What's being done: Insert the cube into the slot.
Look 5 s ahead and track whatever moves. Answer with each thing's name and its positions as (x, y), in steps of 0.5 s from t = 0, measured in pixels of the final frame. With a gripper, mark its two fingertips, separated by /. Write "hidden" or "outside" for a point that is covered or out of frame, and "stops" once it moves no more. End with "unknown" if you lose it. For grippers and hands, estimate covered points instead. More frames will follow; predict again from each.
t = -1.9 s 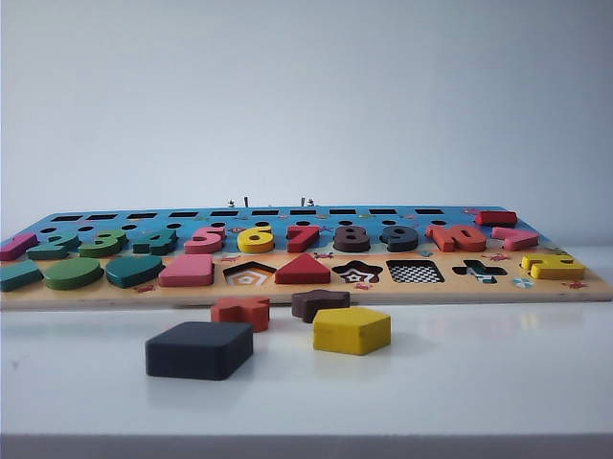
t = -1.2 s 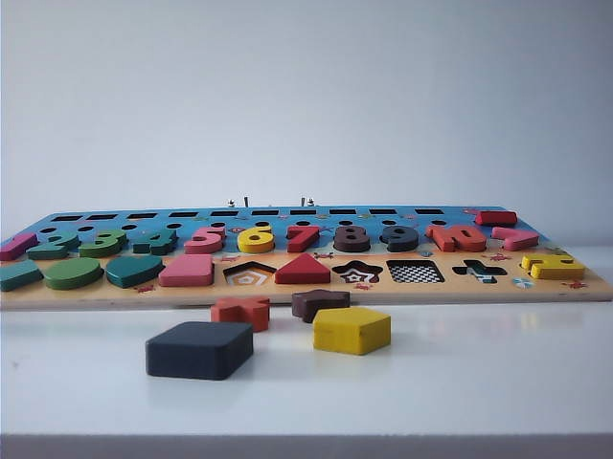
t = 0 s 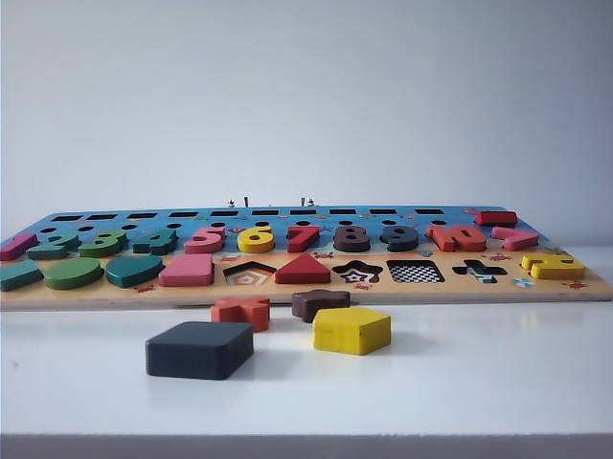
robot's right gripper: outside outside outside outside (277, 16)/(311, 77) (221, 201)/(262, 201) (174, 297)/(223, 277) (149, 336)/(202, 310) (128, 357)/(204, 321) (137, 387)/(208, 345) (166, 379)/(218, 343)

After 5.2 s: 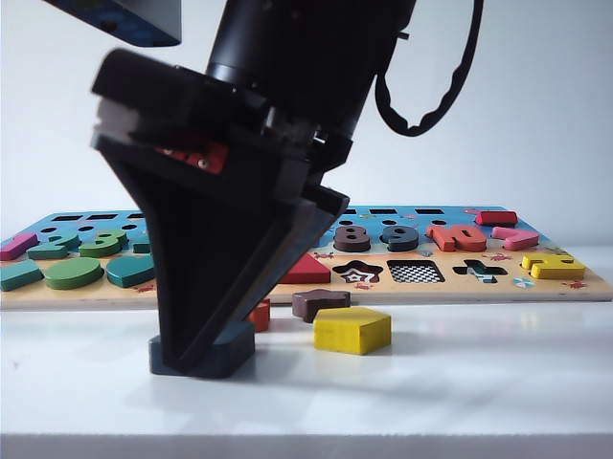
dark blue square block: (202, 349) (207, 336) (212, 304) (260, 195) (377, 160) (412, 171) (421, 177) (417, 213) (417, 237) (417, 254) (414, 255)
robot's right gripper: (171, 377)/(216, 346) (180, 374)/(216, 349) (185, 322)/(220, 304) (217, 191)/(244, 189) (368, 177)/(377, 171) (410, 182)/(417, 173) (415, 193)/(415, 180) (411, 235)/(408, 221) (412, 252)/(408, 237) (411, 272)/(407, 256) (413, 275)/(408, 258)

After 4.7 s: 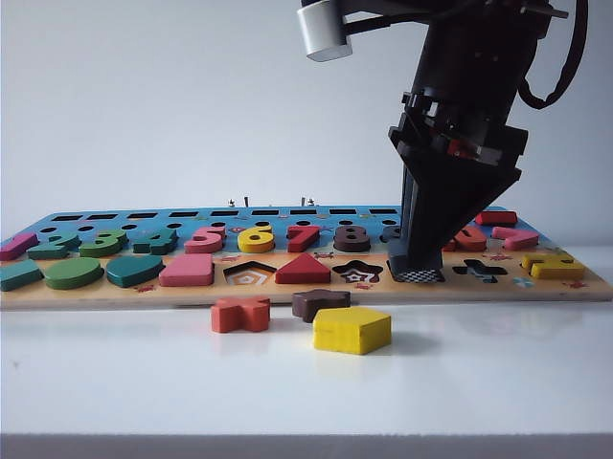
robot's right gripper: (411, 274)/(406, 258) (410, 273)/(405, 257) (411, 274)/(407, 257) (413, 275)/(408, 258) (413, 275)/(408, 258) (415, 276)/(409, 259) (412, 280)/(406, 263) stops

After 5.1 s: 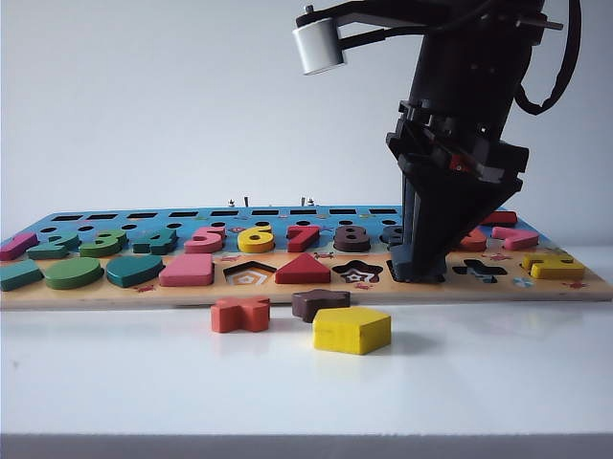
robot's right gripper: (416, 282)/(409, 262) (417, 284)/(410, 262) (406, 280)/(400, 258) (399, 277)/(395, 255) (369, 208)/(375, 198) (420, 205)/(421, 205) (453, 240)/(453, 240) (459, 261)/(459, 261) (451, 273)/(451, 273) (444, 270)/(445, 270) (444, 268)/(444, 268)

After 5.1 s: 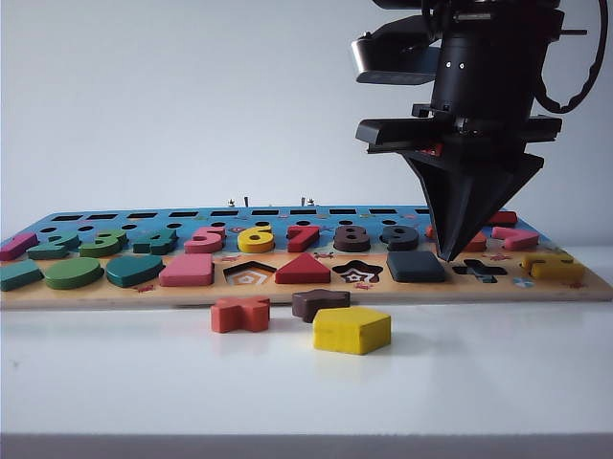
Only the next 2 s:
robot's right gripper: (444, 267)/(445, 267) (429, 198)/(429, 198) (398, 114)/(410, 115) (398, 71)/(412, 75) (481, 77)/(496, 79)

